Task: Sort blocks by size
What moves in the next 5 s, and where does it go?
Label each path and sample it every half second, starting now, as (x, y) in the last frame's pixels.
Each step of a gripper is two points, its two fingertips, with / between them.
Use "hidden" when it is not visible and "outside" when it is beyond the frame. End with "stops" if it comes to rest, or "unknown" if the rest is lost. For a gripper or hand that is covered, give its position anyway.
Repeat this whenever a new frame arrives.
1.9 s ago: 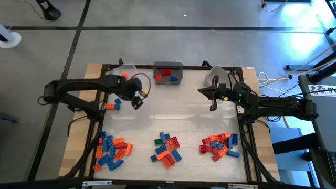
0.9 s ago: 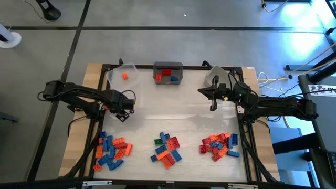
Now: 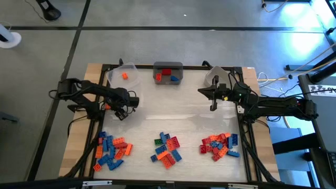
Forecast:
long orange brick: (110, 107) (110, 107) (113, 111) (117, 115) (118, 115) (118, 116) (119, 117) (140, 106) (155, 89) (165, 68) (165, 66)
robot's left gripper: (111, 105)/(115, 111) (112, 106)/(116, 112) (115, 111)/(119, 117) (120, 114)/(123, 121) (115, 110)/(118, 117) (116, 112)/(120, 119) (118, 115)/(121, 120) (134, 110)/(135, 114) (159, 84)/(160, 88) (162, 69)/(165, 72) (162, 64)/(165, 68)

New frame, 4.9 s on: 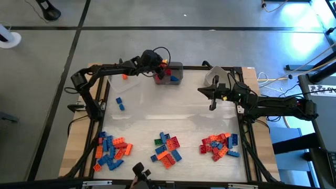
long orange brick: (164, 64) (167, 75) stops
red brick: (175, 142) (175, 142) (175, 142) (175, 142) (175, 142) (175, 142) (175, 142) hidden hidden hidden (175, 125)
robot's left gripper: (163, 64)/(165, 68) (164, 66)/(168, 72) (162, 90)/(163, 98) (155, 105)/(156, 112) (155, 103)/(156, 111) (155, 106)/(155, 114) (155, 107)/(155, 115) (155, 102)/(156, 110) (155, 103)/(156, 111) stops
robot's right gripper: (198, 89)/(198, 89) (198, 89)/(198, 89) (198, 89)/(198, 89) (187, 102)/(187, 101) (177, 125)/(177, 125) (175, 136)/(175, 133) (178, 146)/(175, 132) (179, 149)/(176, 136) (176, 149)/(172, 136) (175, 148)/(172, 136) (174, 137)/(172, 127)

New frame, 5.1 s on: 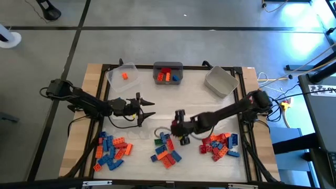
red brick: (175, 125) (174, 87) (173, 79) (172, 71) (171, 73) (170, 77) stops
robot's right gripper: (174, 130)/(172, 120) (171, 87)/(174, 77) (168, 71)/(173, 63) (168, 70)/(173, 62) (168, 71)/(174, 62) (171, 79)/(176, 68) (175, 117)/(175, 105) (180, 144)/(178, 131) (171, 144)/(170, 131) (171, 143)/(170, 131) (176, 141)/(175, 129)

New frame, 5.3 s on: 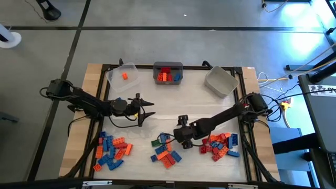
wide orange brick: (169, 145) (169, 145) (170, 145) (170, 144) (171, 140) (172, 119) (175, 77) (176, 66) (174, 71) stops
small blue brick: (167, 137) (167, 137) (170, 127) (170, 124) stops
robot's right gripper: (179, 138)/(177, 126) (170, 149)/(167, 136) (170, 151)/(167, 139) (169, 149)/(167, 137) (169, 146)/(167, 135) (170, 120)/(171, 109) (172, 76)/(177, 68) (170, 70)/(176, 63) (170, 71)/(176, 63) (165, 80)/(169, 69) (166, 114)/(165, 100)

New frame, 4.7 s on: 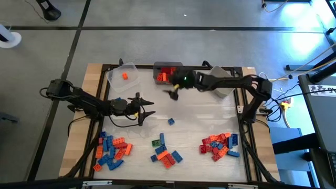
long blue brick: (162, 139) (162, 139) (162, 139) (160, 137) (160, 138) (160, 138) (160, 137) (159, 127) (165, 102) (171, 75) (173, 69)
robot's right gripper: (163, 92)/(165, 80) (166, 126)/(164, 112) (165, 142)/(164, 128) (160, 145)/(159, 131) (160, 143)/(159, 129) (160, 141)/(160, 127) (161, 137)/(161, 131) (161, 131)/(161, 126) (168, 103)/(170, 98) (172, 78)/(174, 74) (174, 69)/(176, 66)

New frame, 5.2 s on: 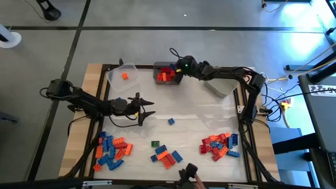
wide blue brick: (177, 156) (177, 156) (177, 156) (177, 156) (177, 156) (177, 156) (176, 155) (177, 148) (178, 124) (175, 80) (173, 68)
robot's left gripper: (154, 104)/(156, 112) (154, 104)/(156, 112) (154, 104)/(156, 112) (154, 104)/(156, 112) (161, 118)/(161, 126) (160, 134)/(159, 143) stops
robot's right gripper: (173, 70)/(177, 66) (173, 79)/(177, 71) (173, 117)/(173, 107) (180, 147)/(179, 136) (182, 158)/(183, 147) (177, 164)/(179, 154) (176, 160)/(179, 150) (178, 153)/(179, 149) (179, 124)/(181, 119) (175, 83)/(178, 79) (173, 71)/(176, 68)

